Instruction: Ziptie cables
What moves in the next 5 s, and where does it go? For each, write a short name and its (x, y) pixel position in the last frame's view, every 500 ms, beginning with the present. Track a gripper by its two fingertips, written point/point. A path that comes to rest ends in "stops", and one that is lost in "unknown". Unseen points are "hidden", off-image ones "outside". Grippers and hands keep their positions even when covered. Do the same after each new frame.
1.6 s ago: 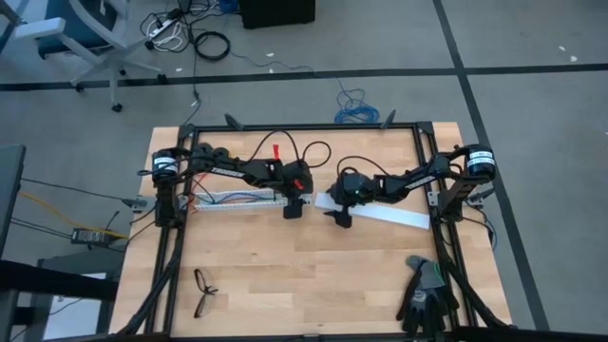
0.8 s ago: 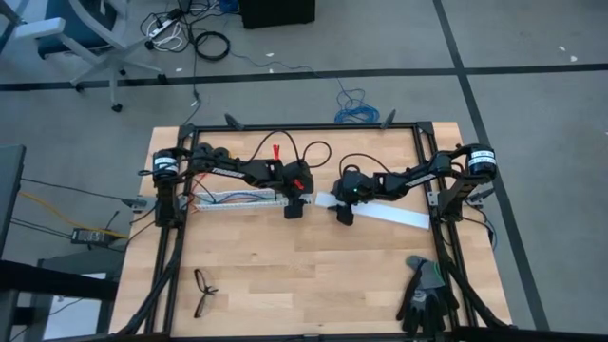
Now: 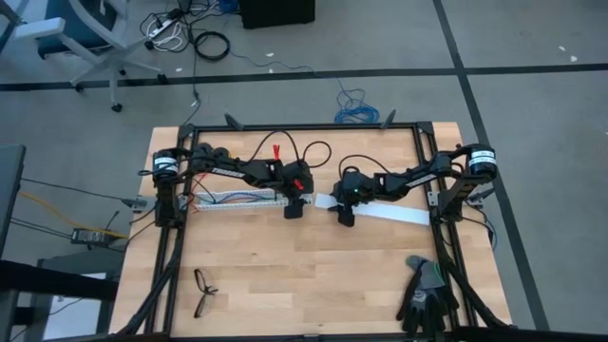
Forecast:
robot's right gripper: (331, 210)/(332, 199) (331, 206)/(332, 197) (331, 210)/(332, 194) (325, 209)/(325, 190) (333, 211)/(333, 193) (343, 214)/(343, 196) (343, 211)/(343, 200) (342, 209)/(342, 198) (338, 207)/(338, 196) (334, 205)/(335, 194) (331, 208)/(331, 196)

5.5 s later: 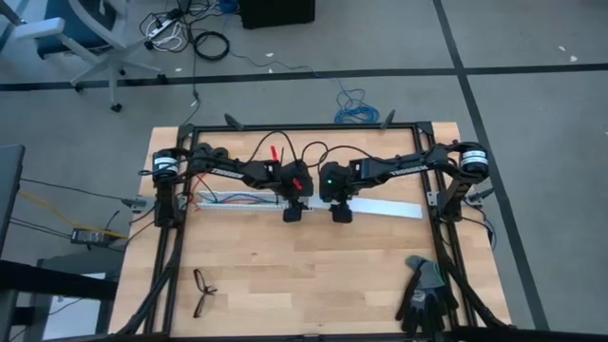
robot's right gripper: (331, 211)/(330, 197) (331, 213)/(329, 198) (327, 205)/(326, 191) (342, 193)/(342, 192) (363, 190)/(363, 190) (359, 194)/(359, 194) (352, 194)/(353, 194) (352, 194)/(352, 194) (347, 192)/(347, 192) (322, 198)/(322, 198) (311, 203)/(311, 203)

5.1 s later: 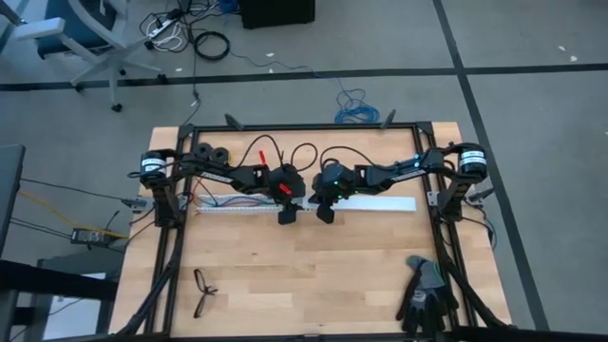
robot's left gripper: (304, 197)/(304, 209) (304, 197)/(304, 209) (301, 199)/(302, 211) (301, 196)/(301, 213) (294, 193)/(294, 211) (291, 195)/(292, 213) (295, 197)/(296, 213) stops
robot's right gripper: (310, 203)/(310, 203) (311, 205)/(311, 205) (311, 206)/(311, 206) (311, 206)/(311, 206) (311, 206)/(311, 206) (311, 206)/(311, 206) (311, 206)/(311, 206) (310, 206)/(310, 206) (310, 206)/(310, 206) (297, 209)/(297, 209) (299, 204)/(299, 204)

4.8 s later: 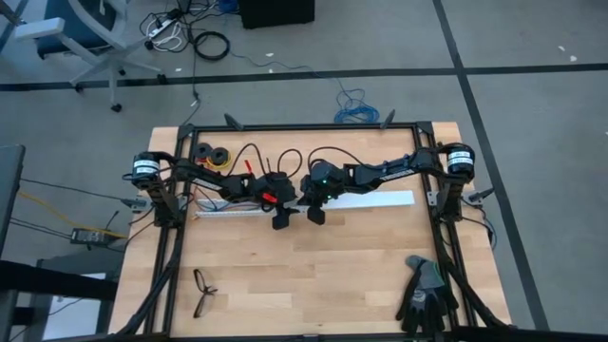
robot's left gripper: (299, 199)/(300, 211) (303, 196)/(304, 213) (291, 196)/(291, 214) (286, 198)/(289, 215) (287, 200)/(288, 212) (288, 199)/(290, 212) (288, 200)/(290, 215) (285, 192)/(287, 210) (274, 199)/(276, 217) (268, 203)/(271, 220) (274, 205)/(276, 217)

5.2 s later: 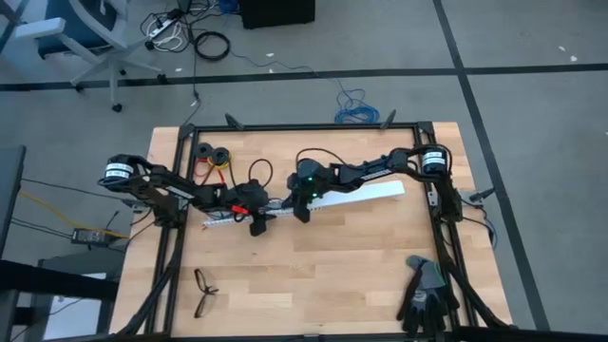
robot's left gripper: (274, 204)/(276, 216) (273, 202)/(276, 214) (275, 202)/(277, 214) (276, 199)/(280, 215) (278, 198)/(281, 215) (285, 198)/(288, 214) (290, 199)/(292, 214) (290, 200)/(292, 213) (286, 201)/(289, 216) (277, 201)/(280, 216) (279, 202)/(281, 216)
robot's right gripper: (285, 208)/(285, 208) (289, 197)/(289, 197) (288, 208)/(288, 208) (285, 207)/(285, 207) (286, 198)/(286, 198) (295, 199)/(295, 199) (300, 201)/(300, 201) (289, 209)/(289, 209) stops

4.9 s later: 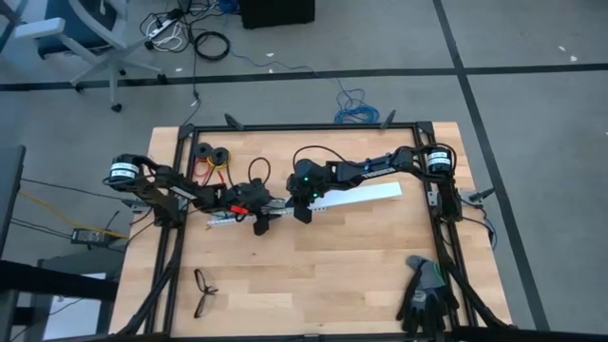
white duct cover: (344, 197) (345, 197) (349, 195) (336, 196) (333, 197) (334, 197) (334, 198) (334, 198) (330, 194) (328, 192) (326, 192)
black zip tie: (211, 212) (211, 212) (211, 212) (206, 217) (208, 217) (210, 220) (212, 224) (215, 227) (220, 229) (224, 230) (225, 231)
robot's left gripper: (279, 202)/(281, 217) (279, 203)/(281, 214) (279, 202)/(281, 214) (279, 202)/(282, 214) (279, 202)/(282, 216) (274, 201)/(277, 218) (266, 203)/(269, 219) (264, 200)/(268, 216) (268, 201)/(272, 213) stops
robot's right gripper: (291, 208)/(291, 208) (290, 207)/(290, 207) (311, 199)/(311, 199) (294, 207)/(294, 207) (293, 207)/(293, 207) (293, 206)/(293, 206) (293, 205)/(293, 205) (293, 206)/(293, 206) (288, 204)/(288, 204) (291, 193)/(291, 193) (287, 201)/(287, 201)

